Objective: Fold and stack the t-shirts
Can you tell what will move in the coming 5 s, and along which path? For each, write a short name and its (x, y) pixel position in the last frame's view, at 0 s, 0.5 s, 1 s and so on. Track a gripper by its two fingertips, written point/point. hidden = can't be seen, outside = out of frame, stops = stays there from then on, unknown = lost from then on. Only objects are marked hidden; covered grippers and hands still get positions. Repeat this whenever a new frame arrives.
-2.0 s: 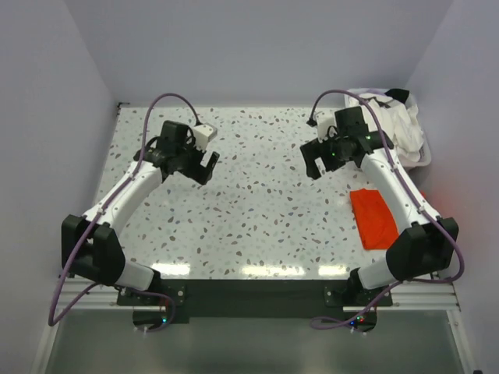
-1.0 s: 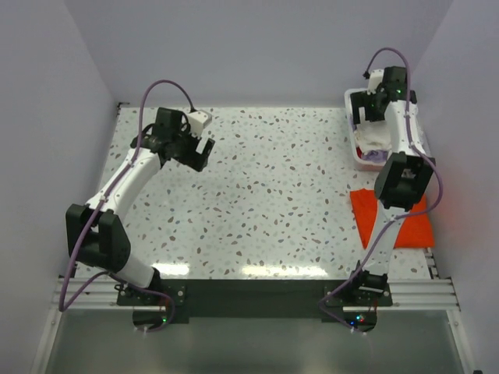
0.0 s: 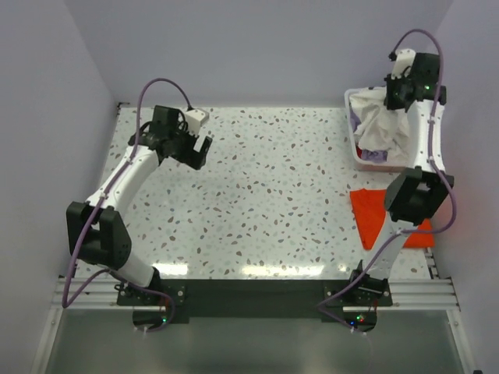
white t-shirt with black print: (388, 123) (347, 93) (294, 145) (251, 199) (251, 199) (251, 199) (251, 199) (235, 199) (232, 205) stops
robot's left gripper: (183, 150)/(204, 163) (172, 146)/(194, 154) (166, 141)/(188, 150) (191, 187)/(208, 201) (188, 189)/(200, 201) (212, 164)/(225, 181) (203, 171)/(215, 184) (179, 202)/(187, 207) (200, 155)/(216, 167) (215, 139)/(232, 149) (231, 124)/(249, 131)
robot's right gripper: (387, 102)/(388, 102) (378, 50)/(379, 49) (259, 146)/(277, 130) (285, 171)/(303, 160) (298, 170)/(316, 162) (311, 207)/(323, 203) (303, 223)/(309, 219) (303, 196)/(303, 196) (305, 191)/(315, 187) (296, 198)/(304, 195) (299, 197)/(299, 197)

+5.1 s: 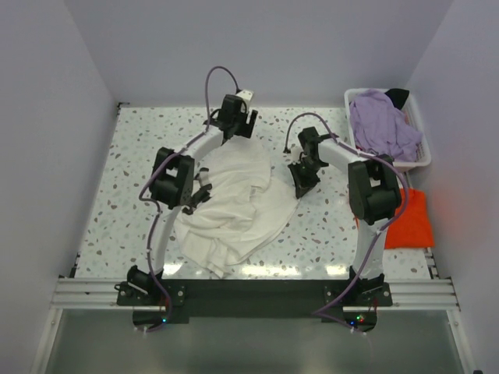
white t-shirt with black print: (232, 205) (232, 205) (232, 205) (236, 198) (250, 180) (263, 147) (246, 137) (238, 154) (249, 168) stops
robot's left gripper: (232, 124)/(250, 129) (240, 121)/(254, 125) (246, 128)/(250, 129) (226, 105)/(226, 105) (146, 104)/(146, 104) (141, 96)/(141, 96) (122, 91)/(122, 91) (136, 155)/(137, 155) (132, 172)/(144, 173) (151, 160)/(166, 160) (148, 181)/(151, 181)
robot's right gripper: (298, 198)/(298, 198) (296, 198)/(296, 198) (297, 198)/(297, 198) (301, 197)/(301, 197) (322, 156)/(322, 156) (330, 110)/(330, 110) (349, 90)/(349, 90) (330, 136)/(330, 136) (323, 187)/(323, 187) (324, 188)/(324, 188) (327, 194)/(327, 194)

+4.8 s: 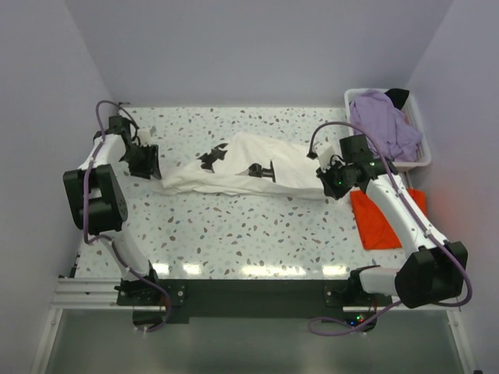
white t-shirt with black print: (250, 169) (252, 170) (252, 170) (250, 170) (245, 164) (244, 145) (243, 126) (242, 153) (234, 204) (232, 202) (231, 198)
robot's left gripper: (150, 178)/(160, 177) (145, 182)/(155, 181) (152, 179)/(164, 176) (161, 174)/(161, 174) (141, 141)/(141, 141) (111, 79)/(111, 79) (64, 69)/(64, 69) (47, 47)/(47, 47) (148, 126)/(148, 126) (158, 124)/(158, 124) (161, 115)/(161, 115)
robot's right gripper: (326, 193)/(326, 193) (328, 199)/(328, 199) (328, 201)/(328, 201) (329, 202)/(329, 202) (317, 160)/(317, 160) (341, 84)/(341, 84) (434, 67)/(434, 67) (399, 44)/(399, 44) (318, 121)/(318, 121) (309, 130)/(309, 130) (309, 128)/(309, 128)

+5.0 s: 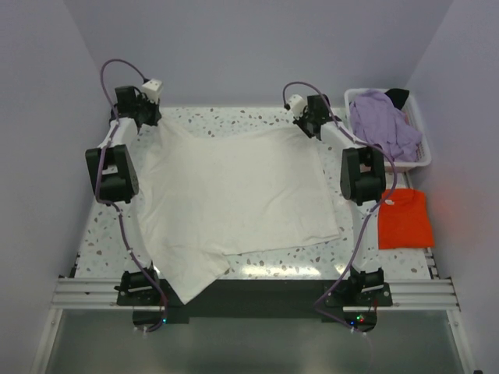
white t-shirt with black print: (231, 198) (231, 200) (233, 207) (234, 214) (234, 215) (234, 216) (234, 217) (234, 217) (234, 217) (234, 215) (230, 201)
robot's left gripper: (161, 116)/(161, 116) (155, 122)/(155, 122) (156, 166)/(156, 166) (160, 197)/(160, 197) (154, 177)/(154, 177) (154, 189)/(154, 189) (153, 188)/(153, 188) (147, 192)/(154, 197) (134, 171)/(143, 173) (145, 175)/(147, 175) (143, 157)/(149, 158)
robot's right gripper: (309, 128)/(309, 128) (311, 131)/(311, 131) (323, 144)/(323, 144) (323, 156)/(323, 156) (325, 159)/(325, 159) (325, 171)/(325, 171) (328, 169)/(328, 169) (323, 183)/(331, 166) (309, 161)/(315, 152) (309, 169)/(314, 161) (305, 157)/(312, 148)

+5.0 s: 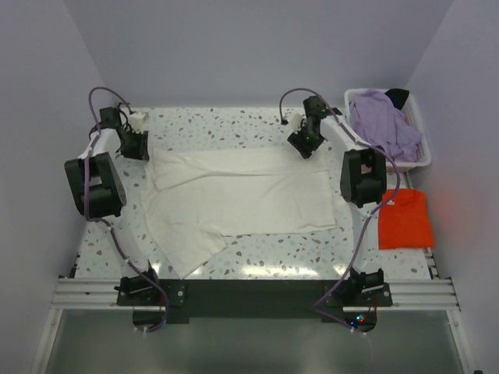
robot's left gripper: (143, 157)/(149, 158) (151, 177)/(161, 177) (154, 185)/(163, 184) (153, 179)/(162, 178) (152, 177)/(162, 175) (155, 177)/(161, 176) (157, 172)/(157, 172) (150, 174)/(155, 173) (151, 177)/(156, 175) (154, 176)/(156, 175) (154, 172)/(154, 172)
robot's right gripper: (303, 157)/(311, 148) (229, 144)/(236, 137) (196, 164)/(203, 160) (193, 163)/(199, 161) (192, 164)/(197, 162) (193, 164)/(193, 164) (193, 167)/(193, 167) stops

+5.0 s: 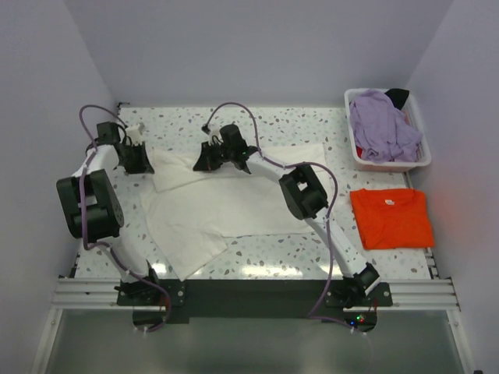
white t-shirt with black print: (230, 200) (230, 200) (230, 200) (231, 201) (231, 201) (231, 202) (231, 202) (232, 202) (231, 200) (228, 193) (225, 187)
robot's left gripper: (153, 171)/(153, 171) (155, 177)/(155, 177) (161, 184)/(161, 184) (166, 191)/(166, 191) (167, 196)/(167, 196) (168, 203)/(171, 204) (166, 181)/(171, 183) (160, 168)/(167, 168) (148, 164)/(154, 165) (150, 147)/(156, 147) (135, 126)/(155, 136)
robot's right gripper: (194, 169)/(194, 169) (194, 170)/(194, 170) (194, 170)/(194, 170) (198, 177)/(198, 176) (200, 180)/(200, 180) (203, 186)/(203, 185) (213, 196)/(215, 191) (250, 162)/(255, 156) (289, 153)/(295, 148) (294, 139)/(301, 134) (290, 139)/(308, 125)

